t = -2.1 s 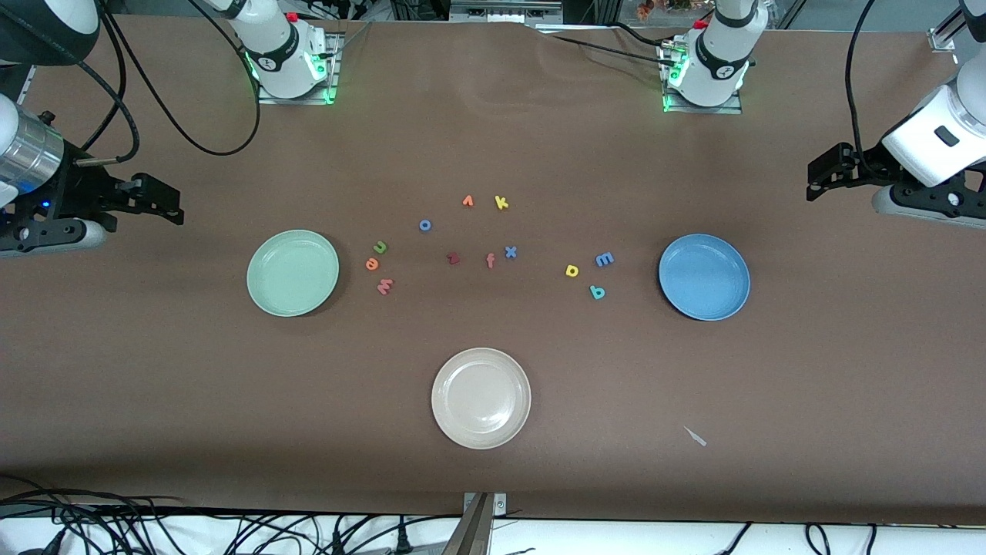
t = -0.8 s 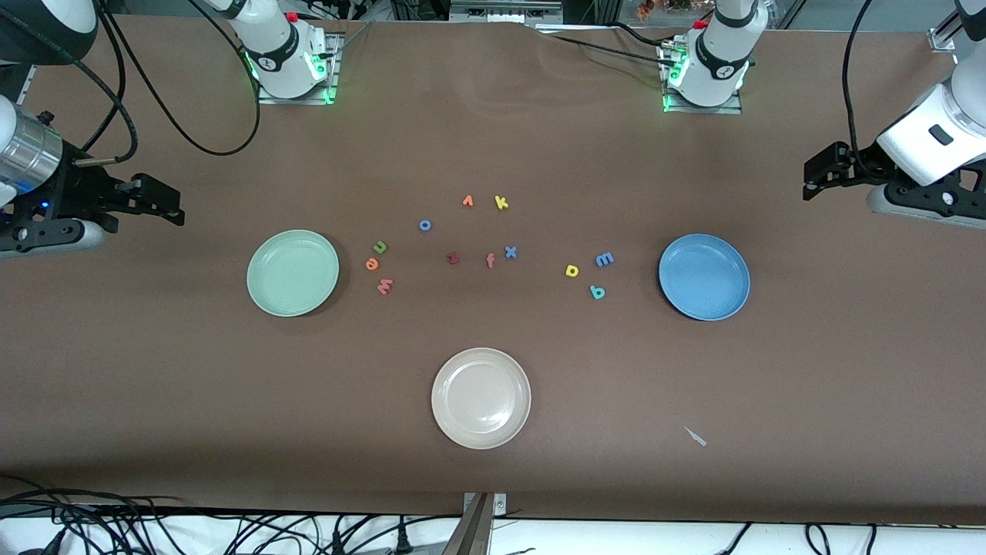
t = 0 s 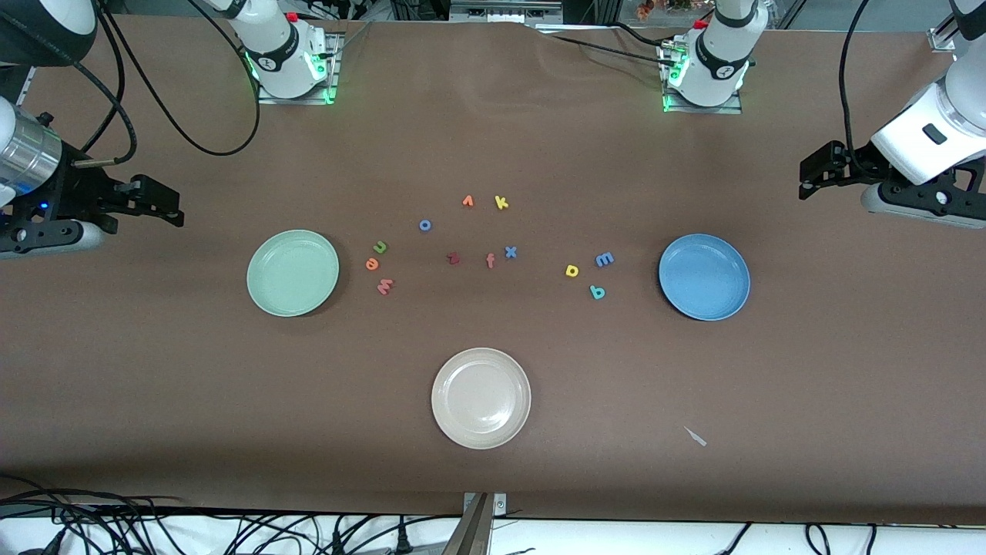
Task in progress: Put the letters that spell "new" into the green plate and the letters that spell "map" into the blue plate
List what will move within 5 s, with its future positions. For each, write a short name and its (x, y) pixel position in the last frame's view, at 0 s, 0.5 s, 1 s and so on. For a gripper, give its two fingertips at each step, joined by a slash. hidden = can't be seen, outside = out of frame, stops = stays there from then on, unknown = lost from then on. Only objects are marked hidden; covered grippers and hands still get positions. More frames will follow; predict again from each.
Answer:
robot's left gripper: (802, 194)/(865, 206) (802, 194)/(865, 206) (794, 189)/(856, 201) (720, 171)/(774, 192) (653, 214)/(695, 240) (607, 227)/(639, 257) (589, 238)/(613, 269) (591, 241)/(610, 273) (599, 253)/(608, 271) (608, 259)/(613, 269) (626, 255)/(632, 265)
robot's right gripper: (119, 227)/(179, 221) (118, 230)/(179, 224) (109, 230)/(170, 225) (108, 233)/(167, 229) (129, 236)/(185, 232) (153, 237)/(206, 229) (260, 254)/(307, 251) (311, 252)/(354, 249) (339, 258)/(379, 256) (358, 260)/(396, 258) (352, 265)/(389, 264)

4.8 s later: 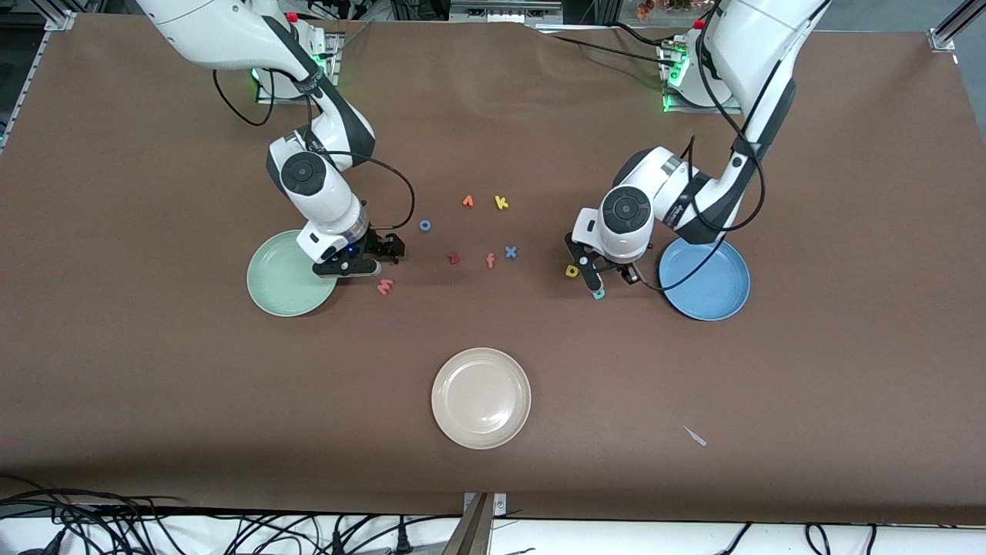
orange letter e: hidden (371, 264) (371, 264) (371, 264) hidden hidden hidden hidden (279, 284) stops
robot's left gripper: (616, 257)/(621, 267) (645, 258)/(651, 269) (700, 277)/(706, 288) (700, 275)/(706, 286) (686, 265)/(701, 296) (652, 263)/(671, 302) (623, 260)/(641, 299) (614, 266)/(638, 303) (603, 269)/(637, 295) (589, 277)/(630, 276) (585, 282)/(624, 272)
robot's right gripper: (357, 262)/(395, 261) (354, 266)/(390, 265) (358, 266)/(387, 266) (367, 268)/(384, 267) (370, 267)/(382, 267) (326, 261)/(339, 260) (267, 270)/(293, 266) (317, 275)/(351, 278) (369, 290)/(399, 298) (372, 288)/(398, 296) (378, 285)/(397, 290)

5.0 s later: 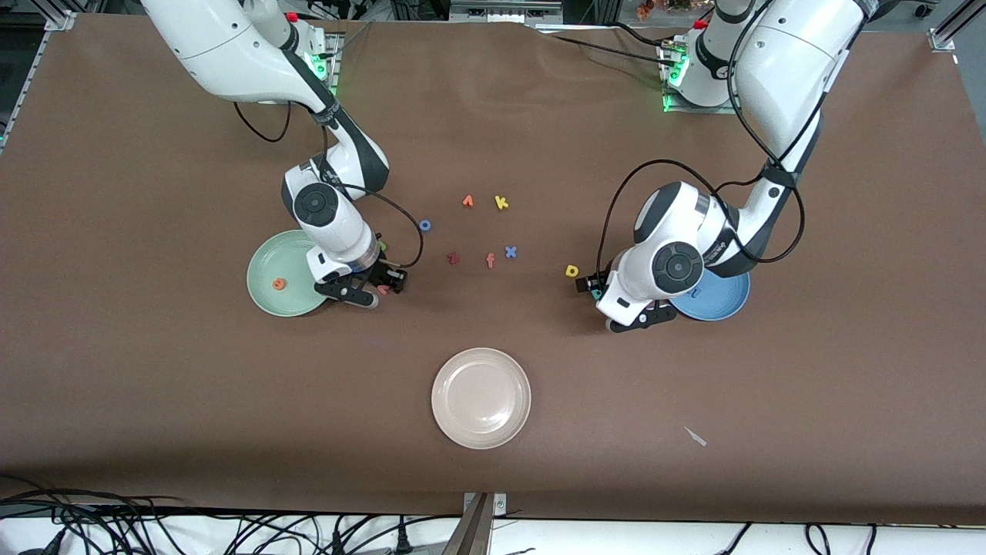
red letter w: (385, 285) (343, 280) (302, 276) hidden (299, 261) stops
teal letter p: (596, 291) hidden hidden hidden hidden hidden hidden hidden hidden (699, 254) hidden
robot's left gripper: (585, 282)/(625, 273) (586, 292)/(622, 282) (591, 294)/(616, 286) (596, 292)/(606, 289) (599, 294)/(610, 291) (660, 290)/(672, 287) (706, 267)/(718, 266) (683, 256)/(711, 256) (615, 248)/(656, 253) (565, 263)/(603, 277) (560, 266)/(592, 280)
robot's right gripper: (378, 285)/(398, 290) (377, 288)/(388, 291) (298, 272)/(311, 273) (283, 248)/(317, 253) (336, 238)/(370, 248) (363, 242)/(393, 254) (367, 240)/(393, 250) (370, 241)/(390, 249) (370, 244)/(389, 250) (376, 247)/(386, 250) (328, 256)/(341, 258)

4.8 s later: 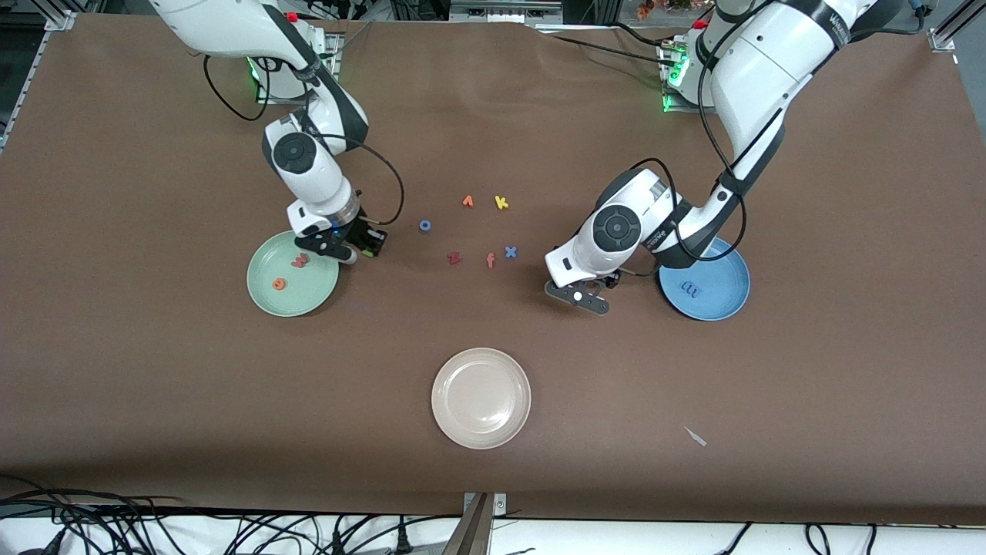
robot's left gripper: (560, 267)/(594, 280) (560, 265)/(586, 277) (568, 271)/(578, 275) (618, 274)/(630, 278) (714, 283)/(726, 288) (707, 272)/(728, 283) (714, 275)/(757, 296) (760, 271)/(819, 294) (800, 229)/(866, 236) (787, 205)/(849, 209) (786, 207)/(844, 210)
robot's right gripper: (365, 249)/(376, 252) (289, 263)/(302, 264) (262, 260)/(302, 264) (190, 233)/(245, 237) (111, 203)/(171, 204) (110, 191)/(171, 192) (106, 189)/(166, 191) (93, 192)/(155, 194) stops

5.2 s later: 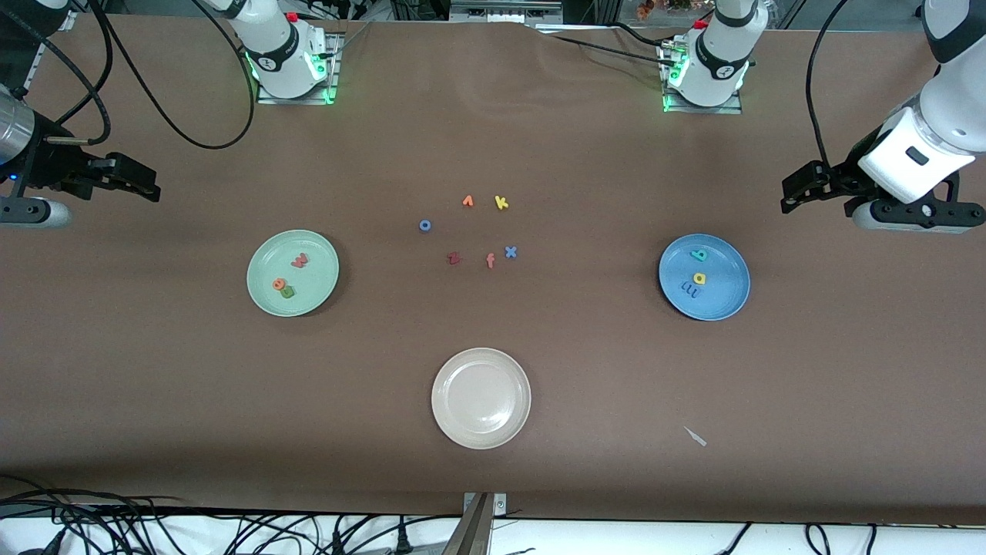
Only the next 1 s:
robot's left gripper: (784, 207)/(841, 211) (797, 192)/(858, 196) (804, 197)/(865, 200)

